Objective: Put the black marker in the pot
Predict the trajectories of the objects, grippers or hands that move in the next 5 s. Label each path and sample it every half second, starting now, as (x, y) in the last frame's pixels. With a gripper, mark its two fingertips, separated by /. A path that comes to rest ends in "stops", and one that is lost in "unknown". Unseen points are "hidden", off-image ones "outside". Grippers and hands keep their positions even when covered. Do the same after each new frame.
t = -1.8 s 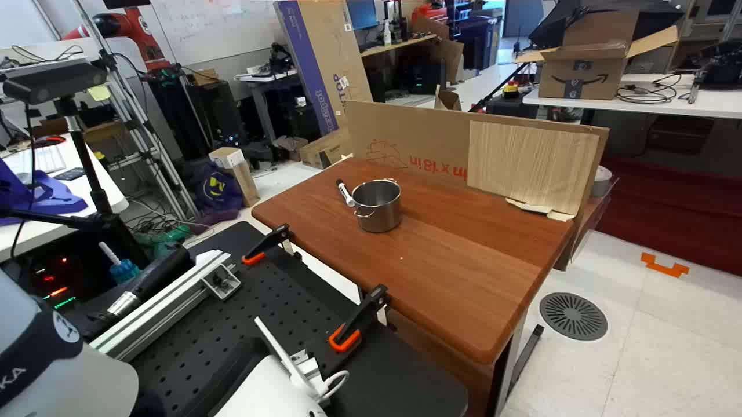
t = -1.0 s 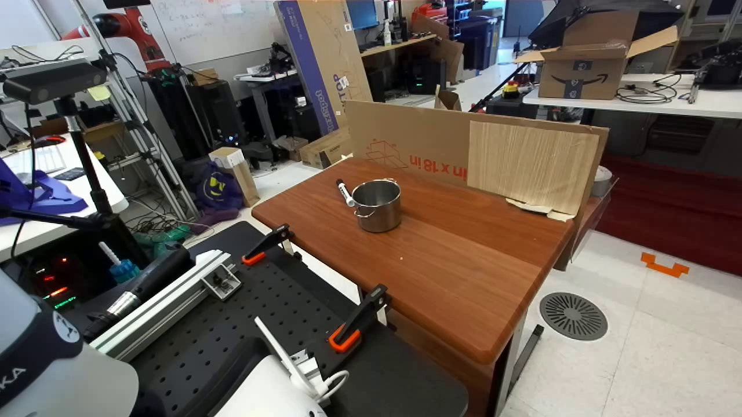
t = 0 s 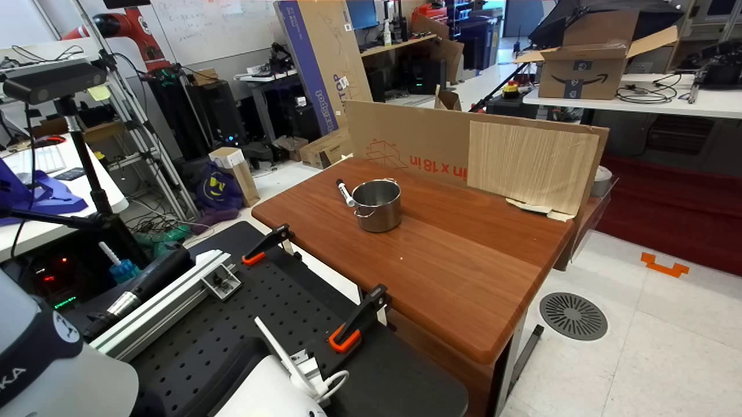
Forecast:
gripper: outside (210, 37)/(172, 37) (274, 87)/(233, 89) (303, 114)/(262, 119) (330, 134)/(289, 142) (340, 149)/(301, 158) (351, 160)/(313, 169) (357, 176)/(320, 184) (353, 182)/(317, 190) (352, 182)/(318, 190) (355, 186)/(333, 191)

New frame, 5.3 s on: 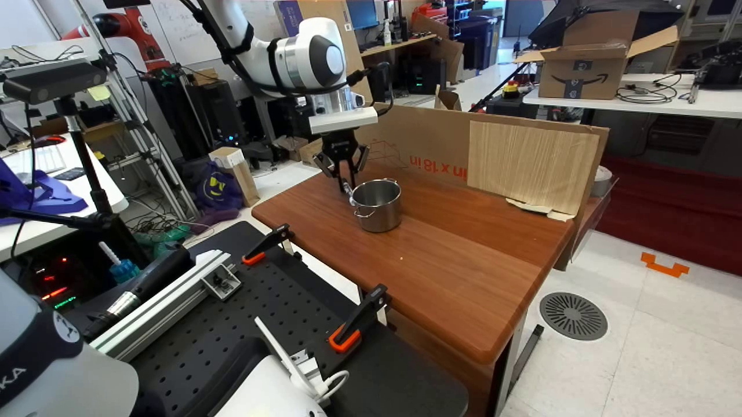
black-capped marker: (349, 192) (344, 177) (339, 162) (335, 148) (335, 141) (339, 139) (350, 145) (363, 153) (367, 163) (366, 172) (368, 179)
gripper: (354, 187)/(343, 190) (350, 186)/(343, 188) (343, 168)/(336, 170) (335, 142)/(328, 145) (332, 132)/(325, 134) (338, 125)/(330, 127) (348, 128)/(340, 130) (363, 135)/(354, 137) (365, 149)/(356, 151) (363, 158)/(354, 159) (363, 164)/(355, 165)

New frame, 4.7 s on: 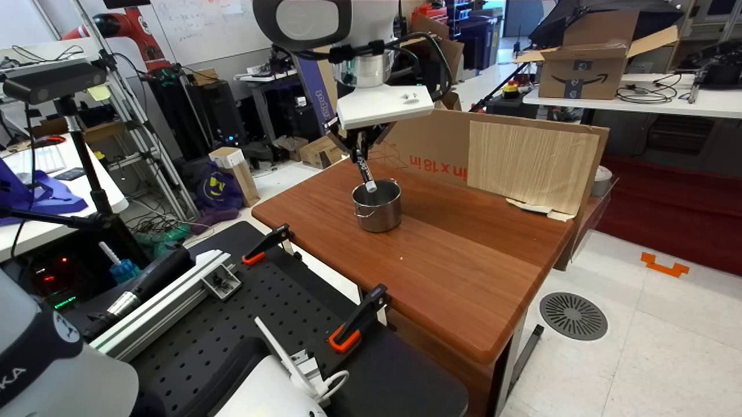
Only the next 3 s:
black-capped marker: (365, 175) (369, 181) (372, 186) stops
gripper: (362, 158)/(354, 160) (364, 166)/(356, 168) (370, 171)/(362, 172) (377, 171)/(359, 174) (388, 166)/(349, 172) (385, 158)/(346, 165) (377, 147)/(337, 153)

